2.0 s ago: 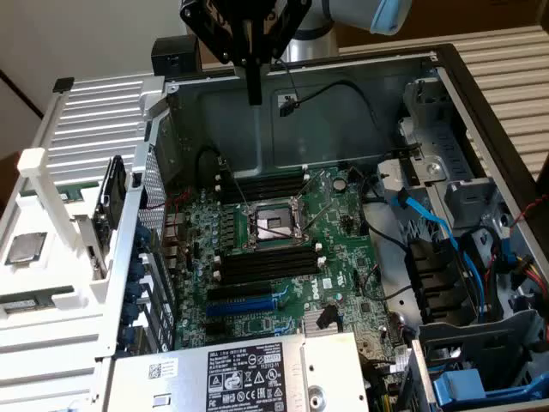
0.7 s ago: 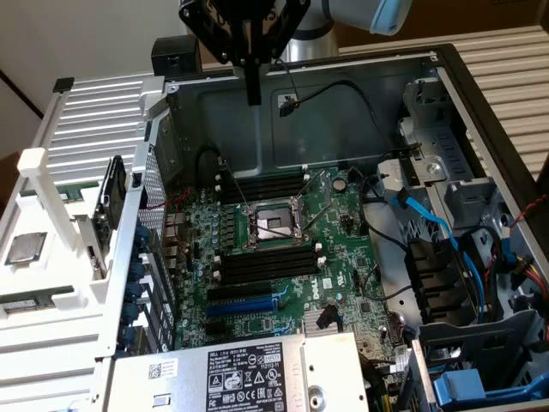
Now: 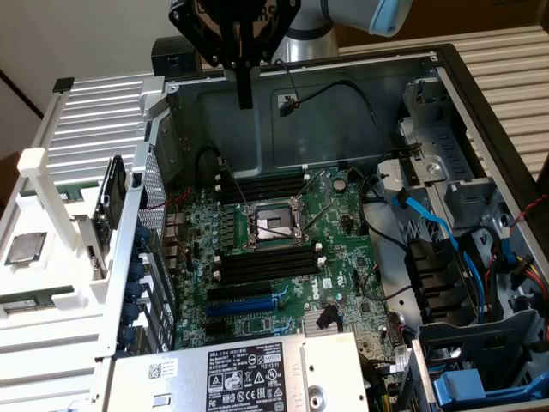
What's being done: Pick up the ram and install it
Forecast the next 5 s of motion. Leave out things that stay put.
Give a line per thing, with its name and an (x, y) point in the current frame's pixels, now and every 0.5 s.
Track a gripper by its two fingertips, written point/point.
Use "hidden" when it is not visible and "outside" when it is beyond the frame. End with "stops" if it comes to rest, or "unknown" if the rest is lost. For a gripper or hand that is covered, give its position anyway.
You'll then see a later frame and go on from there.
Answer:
black robot gripper: (246, 107)/(245, 104) (243, 109)/(242, 105) (239, 109)/(238, 106) (233, 107)/(232, 103) (227, 106)/(226, 102) (221, 107)/(220, 103) (215, 107)/(214, 104) (208, 108)/(208, 105) (188, 111)/(189, 107) (167, 113)/(169, 110) (146, 116)/(149, 112)

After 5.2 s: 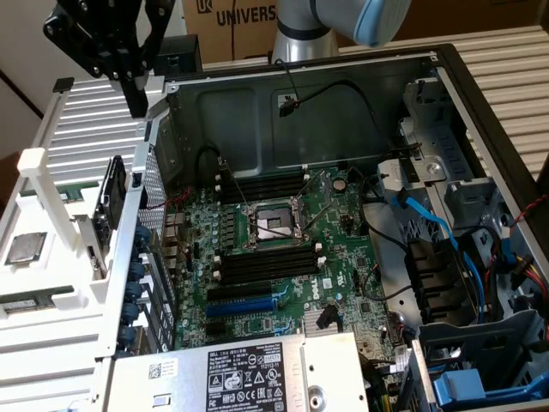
black robot gripper: (138, 117)/(141, 113) (118, 119)/(121, 115) (97, 122)/(100, 117) (76, 125)/(80, 119) (55, 129)/(60, 119) (31, 132)/(41, 118) (13, 135)/(19, 121) (0, 138)/(1, 124) outside outside outside

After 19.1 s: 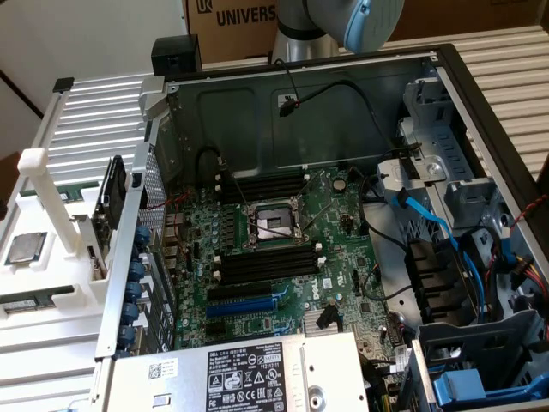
black robot gripper: (0, 226)/(2, 210) (0, 229)/(3, 214) (0, 233)/(5, 218) (0, 237)/(7, 222) (0, 240)/(7, 224) (0, 242)/(7, 225) (0, 242)/(7, 226) (3, 241)/(8, 226) (3, 241)/(9, 226) (7, 247)/(12, 231) (10, 253)/(14, 237)

